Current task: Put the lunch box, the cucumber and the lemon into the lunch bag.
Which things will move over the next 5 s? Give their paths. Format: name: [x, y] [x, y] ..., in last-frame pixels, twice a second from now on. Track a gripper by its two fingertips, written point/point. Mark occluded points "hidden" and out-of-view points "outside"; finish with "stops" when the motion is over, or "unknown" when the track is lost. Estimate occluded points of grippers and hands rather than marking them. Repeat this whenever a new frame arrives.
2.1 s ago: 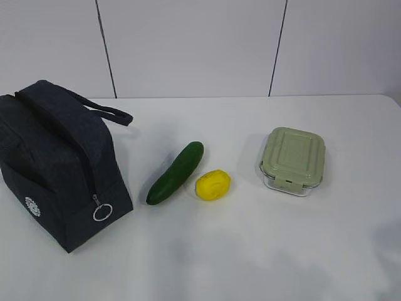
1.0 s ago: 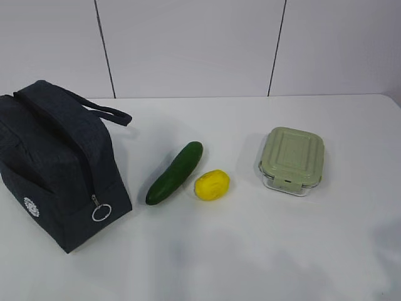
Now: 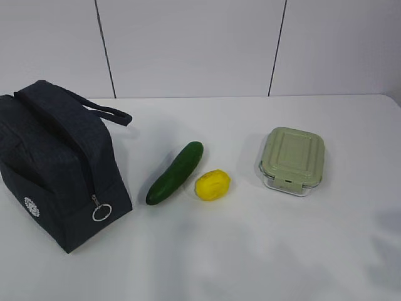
robot's right gripper: outside outside outside [360, 152]/[382, 153] [328, 121]/[343, 131] [326, 132]/[335, 143] [323, 130]/[332, 141] [325, 131]/[345, 150] [324, 147]/[341, 165] [320, 152]/[332, 170] [319, 152]/[331, 168]

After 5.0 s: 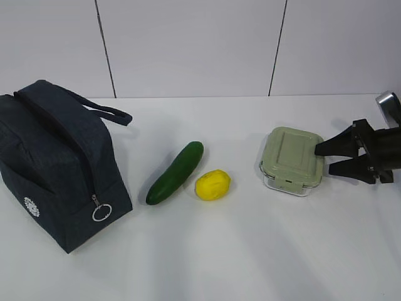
robot's right gripper: [319, 153]/[331, 169] [317, 154]/[330, 171] [313, 154]/[324, 171] [312, 154]/[322, 171] [310, 155]/[319, 171] [307, 155]/[316, 172] [307, 156]/[316, 172] [307, 156]/[316, 171] stops

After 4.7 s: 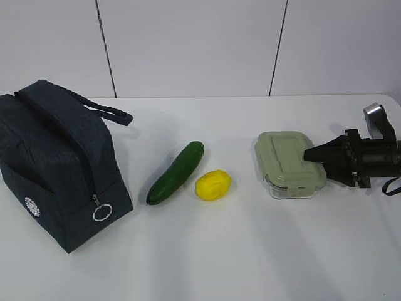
green-lidded lunch box: [290, 164] [290, 165] [290, 165] [290, 166] [290, 166] [292, 163] [294, 160] [296, 157] [294, 138] [294, 118] [279, 111]
robot's right gripper: [308, 157]/[314, 170] [308, 157]/[314, 169] [308, 157]/[314, 170] [308, 158]/[313, 169] [308, 158]/[313, 170] [308, 160]/[313, 172] [311, 159]/[317, 170] [313, 150]/[320, 162] [309, 128]/[316, 141] [312, 108]/[319, 121] [308, 94]/[314, 108]

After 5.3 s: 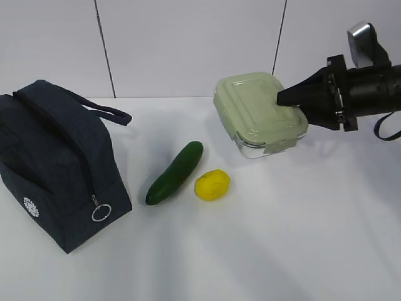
green-lidded lunch box: [260, 114] [237, 112] [228, 104] [208, 90] [153, 83] [127, 87] [134, 87] [135, 99] [140, 128] [128, 130] [110, 141]
navy lunch bag: [63, 164] [63, 164] [74, 164] [92, 168] [99, 177] [99, 177] [101, 175] [98, 171] [87, 170] [99, 162] [93, 158]
robot's left gripper: outside outside/[10, 116] [21, 135]/[30, 129] [57, 131]/[57, 131] [70, 138]/[71, 138] [70, 139]/[70, 138] [75, 134]/[75, 134] [82, 127]/[82, 127] [92, 117]/[92, 117] [101, 106]/[101, 106] [110, 93]/[110, 93]
robot's right gripper: [279, 101]/[286, 114] [249, 100]/[256, 113] [247, 93]/[255, 108] [245, 68]/[251, 85] [179, 63]/[187, 84] [157, 68]/[168, 87] [163, 69]/[175, 87] [157, 77]/[170, 94] [161, 116]/[174, 130] [151, 116]/[164, 130] [123, 129]/[138, 142]

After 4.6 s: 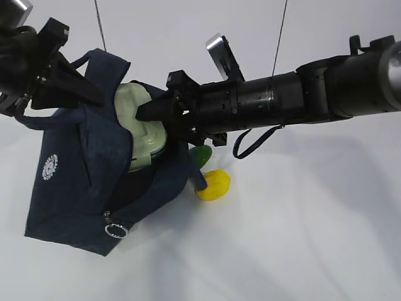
green-lidded lunch box: [123, 128] [105, 147] [95, 151] [90, 153] [88, 150] [86, 148] [86, 149] [103, 164] [116, 183] [109, 193] [99, 198]
navy lunch bag: [105, 160] [88, 157] [83, 153] [80, 152] [78, 151] [77, 150] [76, 152] [91, 160] [104, 173] [96, 179] [84, 181]
green cucumber: [180, 174] [180, 174] [180, 174] [180, 174] [180, 174] [180, 174] [180, 174] [182, 172] [206, 162] [217, 158] [217, 157]
yellow lemon: [212, 185] [212, 185] [212, 185] [212, 185] [212, 185] [212, 185] [212, 185] [213, 185] [221, 188] [224, 189] [224, 189]
robot's left gripper: [104, 102]/[104, 101] [110, 94]/[110, 94] [111, 93]/[111, 92] [111, 93]/[111, 93] [111, 94]/[111, 93] [112, 96]/[112, 95] [112, 96]/[112, 96] [112, 96]/[112, 96] [111, 101]/[111, 101] [96, 107]/[96, 107] [65, 121]/[65, 121]
robot's right gripper: [139, 114]/[153, 128] [116, 131]/[132, 144] [106, 136]/[122, 148] [100, 137]/[116, 149] [99, 137]/[115, 149] [94, 124]/[109, 136] [94, 125]/[110, 138] [93, 123]/[109, 137] [88, 120]/[106, 135] [87, 119]/[103, 135] [103, 79]/[114, 99]

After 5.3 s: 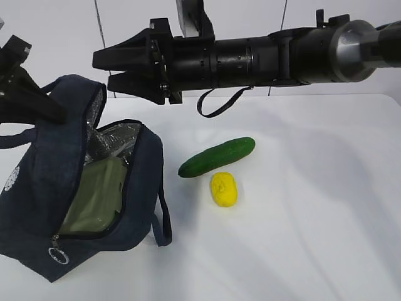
green-lidded lunch box: [93, 201] [68, 202] hidden hidden hidden hidden hidden hidden hidden hidden hidden
navy lunch bag: [78, 181] [62, 181] [52, 188] [47, 189] [43, 189] [38, 189] stops
robot's left gripper: [61, 121]/[62, 121] [27, 138]/[27, 137] outside outside outside outside stops
robot's right gripper: [100, 62]/[111, 82] [120, 92]/[133, 105] [162, 110]/[178, 110] [217, 109]/[238, 106] [223, 130]/[246, 130] [219, 126]/[242, 134] [218, 134]/[237, 146] [223, 133]/[240, 147] [220, 134]/[236, 149] [217, 147]/[232, 161] [217, 150]/[232, 163]

